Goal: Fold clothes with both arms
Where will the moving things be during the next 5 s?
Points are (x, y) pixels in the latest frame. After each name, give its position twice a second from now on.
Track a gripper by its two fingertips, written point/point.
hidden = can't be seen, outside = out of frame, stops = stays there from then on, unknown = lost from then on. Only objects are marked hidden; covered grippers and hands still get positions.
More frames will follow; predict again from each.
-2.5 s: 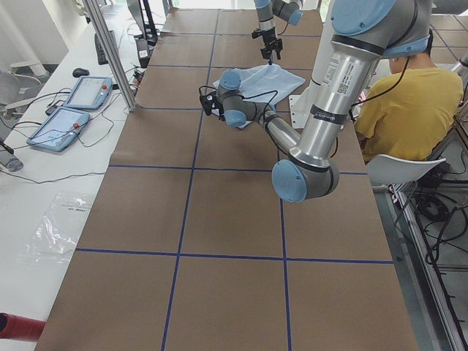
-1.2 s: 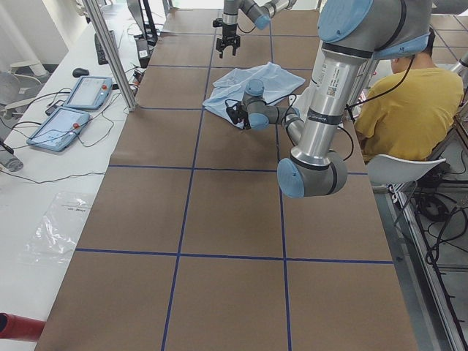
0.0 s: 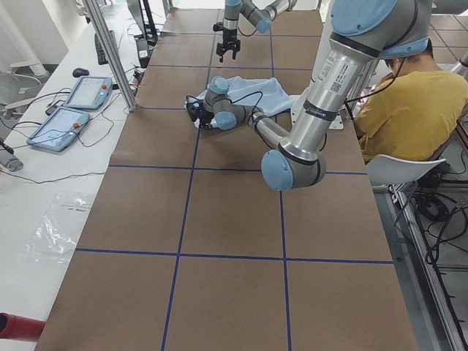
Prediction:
light blue shirt: (242, 101) (232, 107) (223, 112) stops
robot's left gripper: (202, 128)/(202, 128) (171, 127)/(170, 127) (169, 125)/(166, 117) (175, 121)/(172, 111) stops
robot's right gripper: (222, 63)/(233, 60) (223, 67)/(234, 64) (229, 80)/(238, 77) (248, 94)/(251, 86) (259, 101)/(256, 90) (257, 99)/(252, 88) (254, 88)/(249, 77) (252, 80)/(247, 69) (251, 87)/(253, 77) (260, 93)/(269, 89) (260, 96)/(272, 94)

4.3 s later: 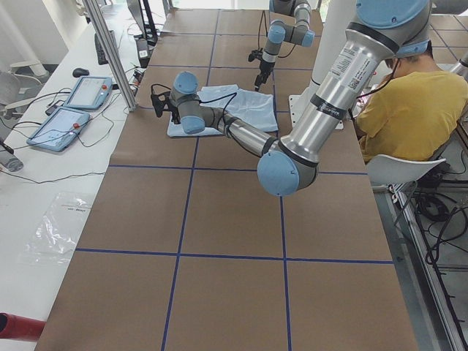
robot's right gripper: (256, 91)/(263, 84) (260, 94)/(271, 92) (260, 98)/(271, 97) (261, 99)/(272, 97) (262, 99)/(272, 97) (264, 99)/(268, 99) (267, 99)/(267, 99) (264, 99)/(271, 97) (265, 99)/(273, 97) (265, 99)/(272, 98) (268, 99)/(268, 99)

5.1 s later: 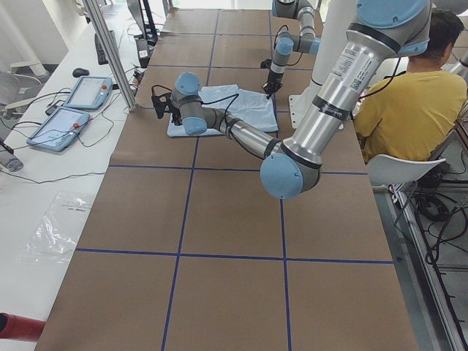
robot's left gripper: (173, 122)/(170, 113) (175, 121)/(172, 112) (197, 117)/(192, 108) (235, 118)/(229, 111) (263, 126)/(257, 120) (275, 131)/(269, 126) (278, 132)/(272, 126) (278, 131)/(273, 126) (277, 130)/(274, 128) (276, 126)/(275, 126) (278, 109)/(278, 109)
robot's right gripper: (268, 99)/(268, 99) (265, 97)/(265, 97) (266, 96)/(266, 96) (267, 96)/(268, 96) (267, 95)/(267, 95) (267, 95)/(267, 95) (267, 95)/(267, 95) (267, 95)/(267, 95) (267, 95)/(267, 95) (267, 95)/(267, 95) (269, 88)/(269, 88)

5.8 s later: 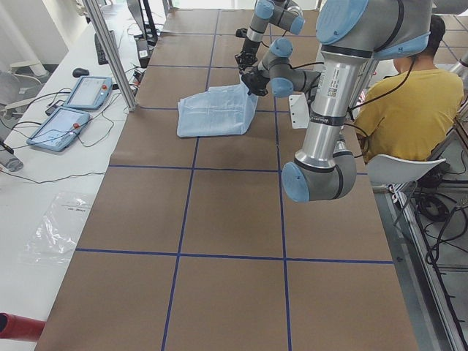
light blue shirt: (218, 112) (211, 114) (207, 113) (203, 113) stops
robot's left gripper: (250, 94)/(250, 94) (214, 100)/(214, 100) (181, 115)/(181, 115) (170, 125)/(170, 125) (168, 131)/(166, 128) (165, 136)/(159, 122) (170, 146)/(170, 129) (156, 181)/(166, 162) (160, 202)/(173, 182) (169, 215)/(183, 195) (167, 212)/(181, 192)
robot's right gripper: (242, 75)/(242, 75) (213, 80)/(213, 80) (192, 89)/(192, 89) (184, 93)/(184, 93) (177, 94)/(183, 93) (168, 84)/(181, 81) (178, 64)/(186, 57) (187, 32)/(193, 25) (202, 12)/(204, 5) (217, 6)/outside (220, 9)/(221, 2)

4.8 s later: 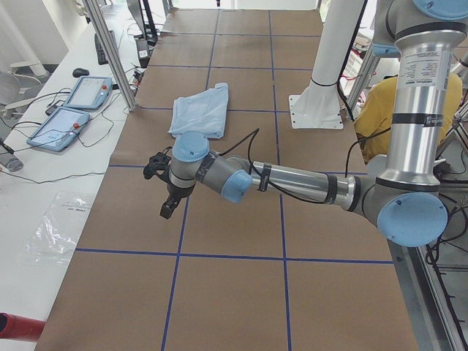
robot's left gripper: (168, 215)/(183, 195) (163, 207)/(178, 186) (162, 200)/(176, 179) (164, 196)/(179, 176) (167, 198)/(182, 178) (167, 195)/(182, 175) (167, 195)/(182, 175) (168, 198)/(183, 177) (169, 200)/(183, 179) (170, 202)/(184, 181) (173, 206)/(186, 185)

